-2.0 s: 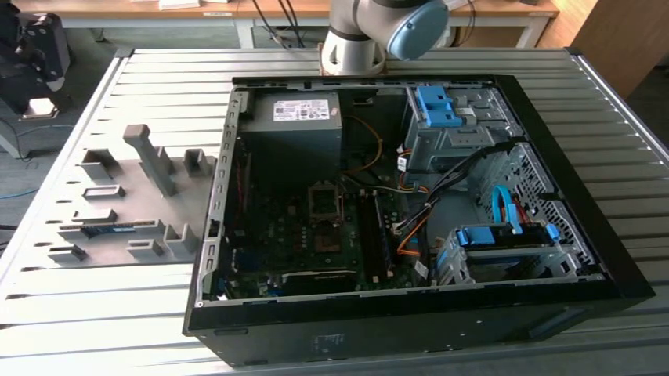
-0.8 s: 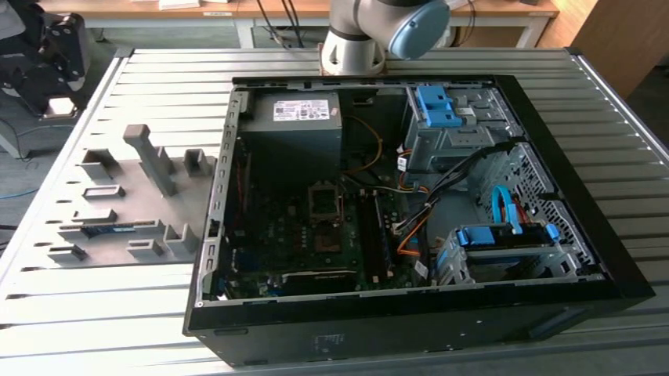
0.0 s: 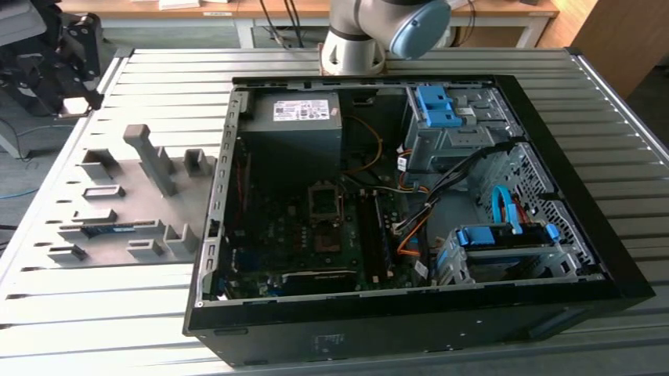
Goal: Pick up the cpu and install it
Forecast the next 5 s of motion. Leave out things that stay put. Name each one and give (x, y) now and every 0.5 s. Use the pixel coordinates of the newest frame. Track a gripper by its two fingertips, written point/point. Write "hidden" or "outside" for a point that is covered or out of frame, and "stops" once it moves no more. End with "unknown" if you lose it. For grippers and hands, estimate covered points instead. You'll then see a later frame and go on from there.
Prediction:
square silver CPU: (75, 107) (84, 107) (93, 107) (102, 107) (113, 106) (123, 106) (132, 106) (140, 106) (147, 106) (153, 106) (158, 106)
gripper: (96, 110)/(62, 114) (105, 109)/(71, 113) (113, 109)/(80, 113) (122, 109)/(89, 113) (132, 108)/(99, 112) (144, 108)/(111, 112) (153, 107)/(121, 112) (160, 107)/(127, 111) (166, 107)/(134, 111) (172, 107)/(140, 111) (178, 107)/(146, 111)

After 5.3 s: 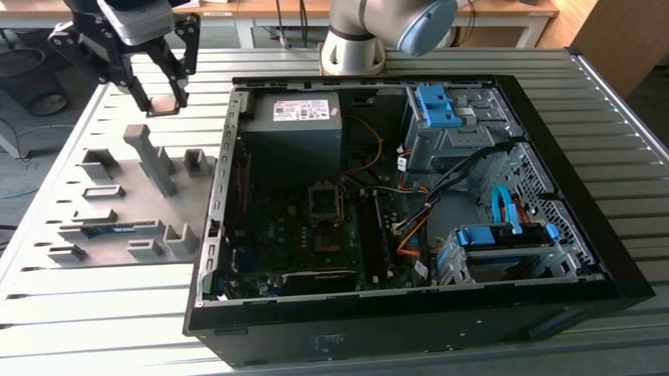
square silver CPU: (162, 106) (169, 105) (177, 105) (184, 104) (191, 104) (199, 104) (206, 104) (212, 104) (219, 103) (226, 103) (233, 103)
gripper: (182, 106)/(150, 110) (189, 106)/(156, 110) (196, 106)/(164, 110) (203, 106)/(171, 110) (210, 105)/(178, 109) (217, 105)/(185, 109) (223, 105)/(192, 109) (230, 105)/(199, 109) (237, 104)/(205, 108) (244, 104)/(212, 108) (251, 104)/(220, 108)

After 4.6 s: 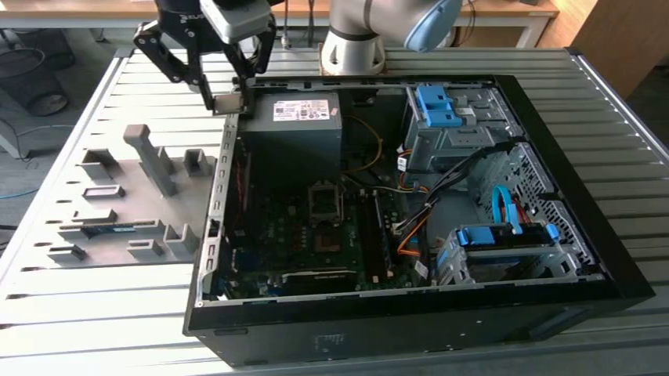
square silver CPU: (228, 103) (235, 103) (242, 103) (248, 103) (256, 103) (263, 102) (273, 102) (283, 102) (293, 102) (303, 101) (313, 101)
gripper: (245, 104)/(214, 108) (252, 104)/(221, 108) (258, 104)/(228, 108) (265, 103)/(234, 107) (271, 103)/(241, 107) (279, 103)/(248, 107) (288, 103)/(258, 107) (298, 102)/(268, 106) (307, 102)/(277, 106) (318, 102)/(288, 105) (327, 101)/(297, 105)

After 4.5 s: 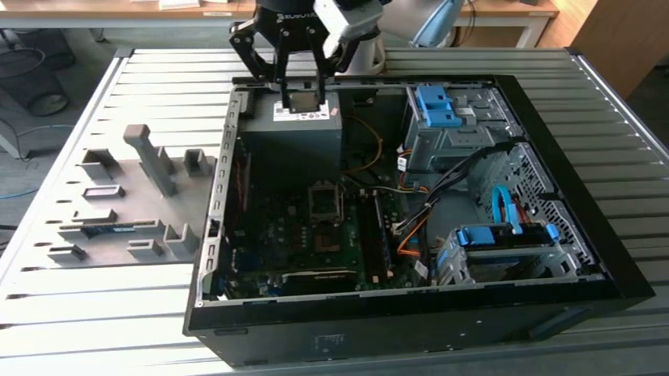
square silver CPU: (303, 101) (313, 101) (323, 101) (332, 101) (338, 101) (338, 101) (338, 105) (339, 113) (341, 121) (341, 127) (342, 132)
gripper: (318, 102)/(288, 105) (327, 101)/(297, 105) (337, 101)/(307, 105) (345, 101)/(316, 105) (352, 101)/(323, 104) (353, 101)/(323, 104) (353, 103)/(323, 107) (354, 111)/(324, 115) (355, 120)/(325, 124) (356, 126)/(325, 130) (357, 131)/(326, 135)

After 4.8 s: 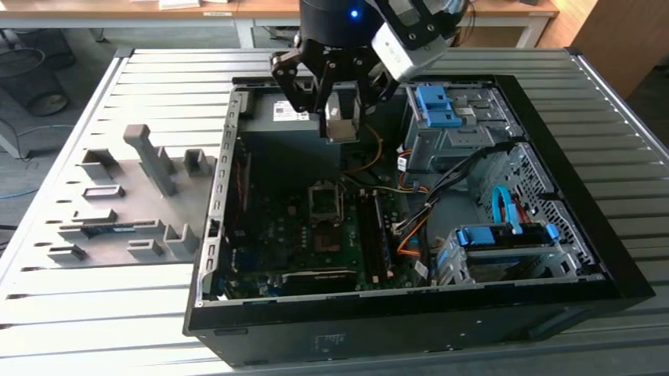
square silver CPU: (342, 131) (342, 134) (342, 138) (343, 142) (343, 145) (343, 149) (344, 152) (344, 156) (344, 162) (344, 168) (344, 173)
gripper: (357, 129)/(325, 133) (357, 133)/(326, 137) (357, 136)/(326, 140) (358, 140)/(326, 144) (358, 144)/(327, 148) (359, 147)/(327, 152) (359, 150)/(327, 155) (359, 153)/(327, 158) (360, 157)/(328, 162) (360, 165)/(328, 170) (359, 171)/(328, 176)

